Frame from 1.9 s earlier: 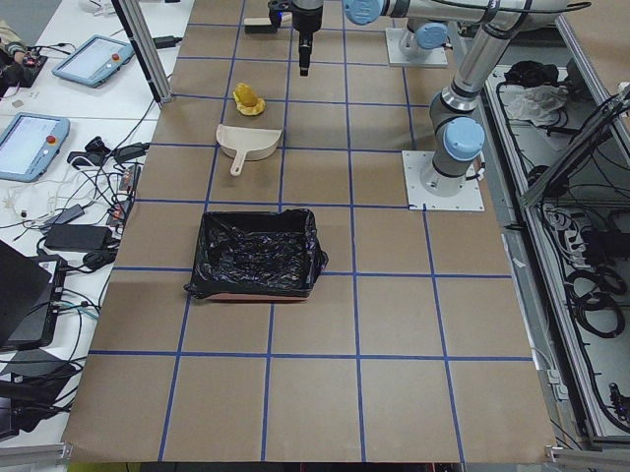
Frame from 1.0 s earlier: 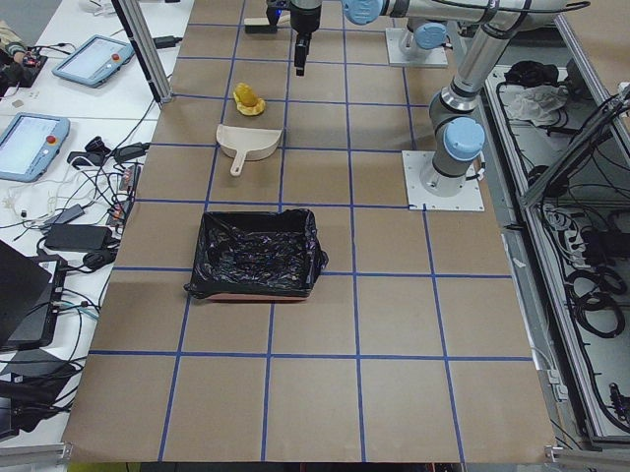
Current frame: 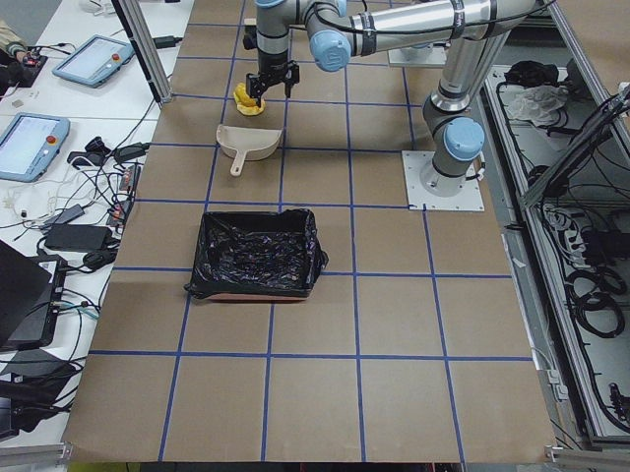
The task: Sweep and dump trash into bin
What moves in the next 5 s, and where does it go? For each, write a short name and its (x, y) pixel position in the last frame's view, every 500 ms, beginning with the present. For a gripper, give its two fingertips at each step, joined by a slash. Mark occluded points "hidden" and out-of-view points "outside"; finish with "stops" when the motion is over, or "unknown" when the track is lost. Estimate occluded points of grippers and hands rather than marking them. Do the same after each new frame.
robot's left gripper: (257, 111)/(284, 103) (239, 139)/(268, 138) (232, 155)/(260, 156) (226, 159)/(253, 162) (225, 163)/(252, 165) (229, 168)/(255, 167) (235, 170)/(250, 170) (237, 170)/(247, 170) (236, 168)/(246, 168) stops
robot's right gripper: outside outside (288, 10)/outside (290, 17)/(290, 5) (294, 22)/(294, 11) (295, 22)/(296, 14) (294, 24)/(295, 16) (291, 24)/(292, 17) (291, 24)/(292, 19) (291, 23)/(292, 20) (289, 27)/(289, 24)

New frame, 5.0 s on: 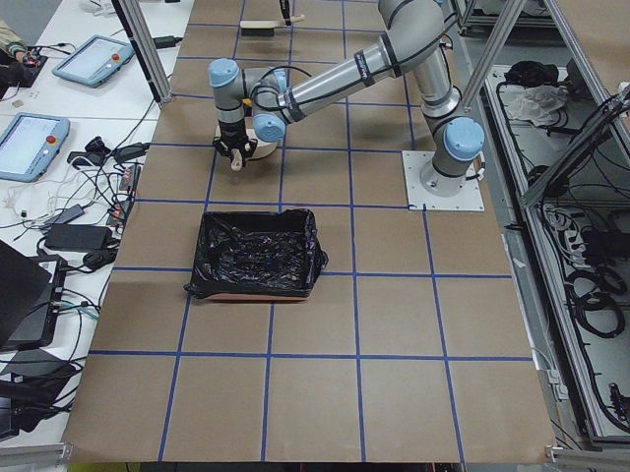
beige hand brush with black bristles: (267, 27) (265, 43) (263, 59) (262, 75) (261, 86) (261, 95) (260, 102) (259, 109) (259, 114) (260, 118) (260, 121)
toy croissant: (252, 108) (252, 108) (252, 108) (252, 108) hidden hidden hidden (249, 128) hidden hidden hidden
robot's right gripper: (289, 26)/(289, 23) (286, 44)/(286, 41) (286, 61)/(287, 58) (283, 75)/(284, 72) (283, 84)/(284, 80) (284, 91)/(286, 88) (281, 100)/(283, 96) (280, 111)/(282, 108) (277, 120)/(280, 117) (277, 126)/(280, 124) (278, 128)/(280, 125)

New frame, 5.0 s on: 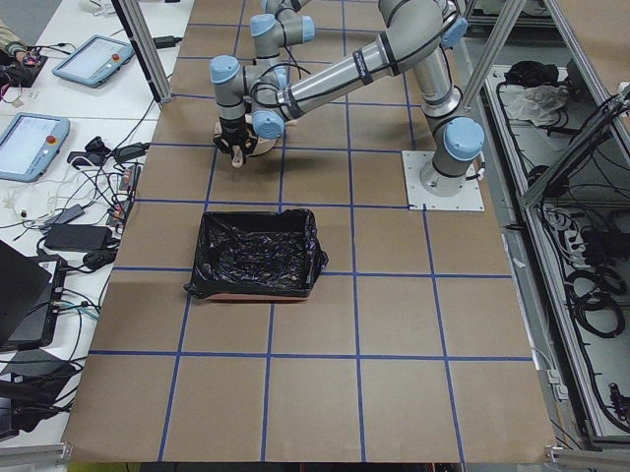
beige dustpan: (246, 140) (246, 138) (243, 137) (237, 137) (237, 144) (239, 155) (243, 169) (254, 196) (266, 222) (266, 233) (266, 244)
beige hand brush with black bristles: (260, 122) (257, 109) (255, 87) (254, 48) (258, 31) (263, 24) (268, 19) stops
orange-brown toy potato: hidden hidden hidden hidden hidden hidden (241, 165) (250, 190) (258, 214) (257, 225) (256, 235)
toy croissant: hidden hidden hidden (239, 137) (241, 146) (243, 160) (247, 175) (256, 200) (265, 225) (263, 236) (261, 247)
robot's left gripper: (235, 162)/(245, 162) (235, 161)/(245, 161) (234, 160)/(244, 161) (232, 162)/(241, 162) (225, 167)/(235, 167) (224, 178)/(235, 178) (229, 207)/(240, 208) (236, 242)/(249, 243) (234, 258)/(247, 262) (230, 265)/(242, 270) (224, 273)/(236, 278)
robot's right gripper: (278, 128)/(281, 125) (276, 119)/(279, 116) (274, 93)/(277, 90) (275, 50)/(276, 46) (283, 23)/(284, 20) (289, 16)/(290, 13) stops

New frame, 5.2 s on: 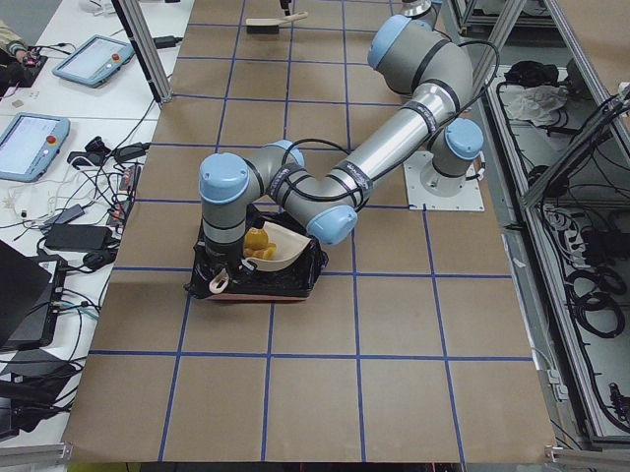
beige dustpan: (266, 249) (264, 254) (261, 259) (258, 263) (250, 260) (247, 256) (246, 253) (246, 237) (247, 201) (249, 165) (245, 146)
orange-brown toy potato: (255, 240) (254, 243) (253, 246) (254, 248) (264, 244) (274, 241) (284, 239) (290, 238) stops
toy croissant: (260, 253) (258, 258) (256, 263) (253, 266) (248, 263) (257, 264) (275, 269) (286, 271) stops
yellow sponge piece: hidden hidden hidden (243, 238) (245, 237) (255, 241) (269, 249) (278, 255) stops
robot's left gripper: (220, 278)/(232, 283) (215, 282)/(227, 289) (208, 282)/(219, 289) (202, 278)/(211, 287) (193, 267)/(201, 276) (189, 261)/(196, 270) (187, 251)/(194, 260) (187, 247)/(194, 256) (197, 230)/(205, 238) (204, 190)/(214, 196) (211, 160)/(221, 164)
robot's right gripper: (288, 17)/(290, 6) outside outside outside outside outside outside outside (287, 0)/outside outside outside

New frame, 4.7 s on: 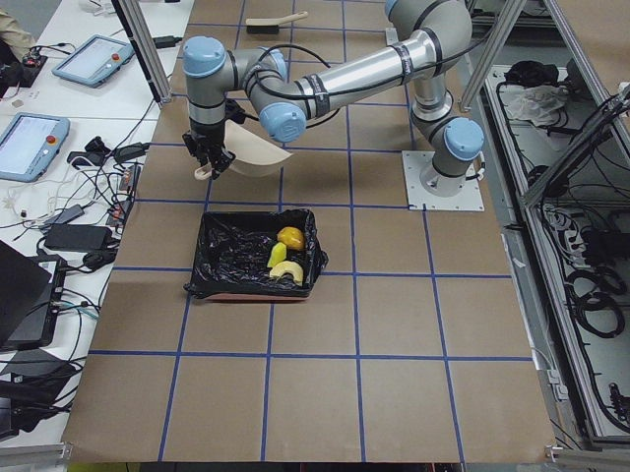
beige dustpan: (249, 151) (242, 143) (235, 136) (239, 139) (242, 142) (246, 146) stops
robot's left gripper: (206, 174)/(216, 179) (214, 162)/(224, 165) (220, 162)/(230, 162) (227, 166)/(236, 166) (232, 167)/(241, 168) (231, 168)/(244, 169) (220, 146)/(244, 148) (228, 107)/(254, 106) (246, 82)/(272, 75) (257, 79)/(278, 64) (274, 83)/(284, 63)

